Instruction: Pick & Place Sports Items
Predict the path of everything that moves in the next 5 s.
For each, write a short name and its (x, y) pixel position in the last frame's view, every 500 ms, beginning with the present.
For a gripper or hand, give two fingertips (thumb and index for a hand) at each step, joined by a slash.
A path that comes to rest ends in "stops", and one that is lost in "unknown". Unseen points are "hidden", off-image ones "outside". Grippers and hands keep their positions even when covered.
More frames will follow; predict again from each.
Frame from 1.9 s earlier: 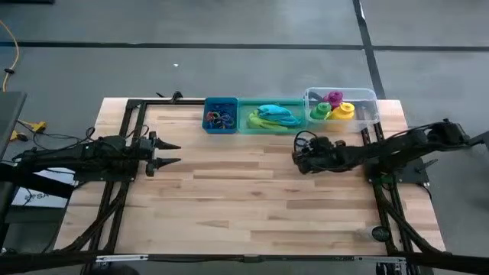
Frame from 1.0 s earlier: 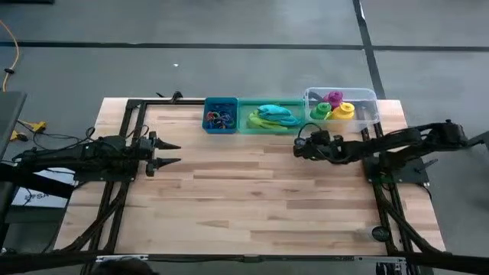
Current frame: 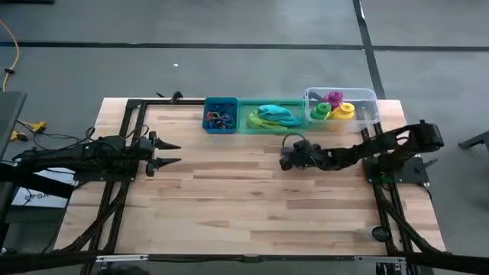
blue hair tie: hidden hidden hidden (293, 170) (296, 170) (290, 173) (274, 150) (257, 128) (243, 112) (230, 99) (225, 104)
right gripper: (295, 157)/(295, 163) (295, 160)/(295, 166) (295, 164)/(296, 168) (296, 167)/(297, 170) (299, 168)/(300, 170) (293, 170)/(294, 172) (277, 147)/(278, 150) (261, 125)/(262, 127) (246, 110)/(247, 113) (233, 97)/(233, 100) (226, 98)/(227, 100)

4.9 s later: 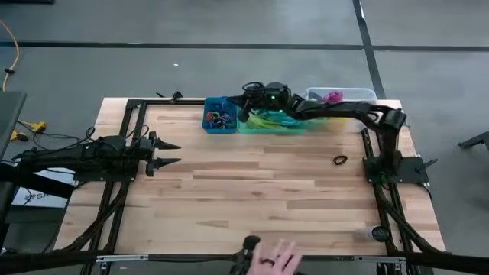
blue hair tie: (225, 101) (228, 118) stops
right gripper: (226, 98)/(227, 100) (228, 97)/(229, 100) (236, 89)/(231, 97) (253, 103)/(249, 113) (273, 118)/(270, 128) (297, 132)/(295, 141) (322, 145)/(319, 155) (337, 154)/(335, 163) (340, 155)/(337, 163) (340, 157)/(338, 161) (335, 157)/(334, 159)
human hand: (248, 273)/(258, 244) (249, 273)/(260, 245) (258, 273)/(266, 265) outside outside outside outside outside outside outside outside

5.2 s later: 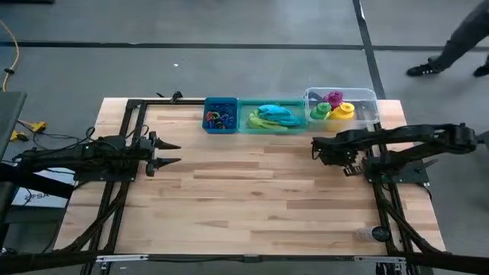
black hair tie: hidden (295, 148) (263, 138) (229, 115) (211, 97) (216, 96) (221, 101) hidden hidden (222, 115) (222, 115)
right gripper: (332, 156)/(332, 158) (298, 144)/(297, 147) (266, 139)/(266, 141) (231, 115)/(231, 117) (213, 99)/(213, 102) (218, 97)/(218, 99) (224, 94)/(221, 99) (221, 99)/(217, 107) (216, 109)/(214, 120) (237, 124)/(237, 132) (266, 138)/(266, 144)
human hand: outside outside outside outside (237, 273)/(236, 261) (240, 270)/(243, 253) (240, 270)/(246, 252) outside outside outside outside

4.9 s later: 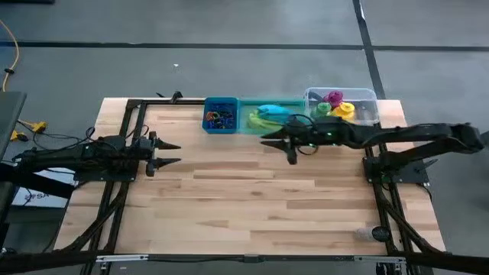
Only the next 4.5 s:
right gripper: (260, 137)/(260, 143) (290, 144)/(290, 150) (305, 148)/(305, 153) (316, 154)/(317, 159) (320, 160)/(322, 165) stops

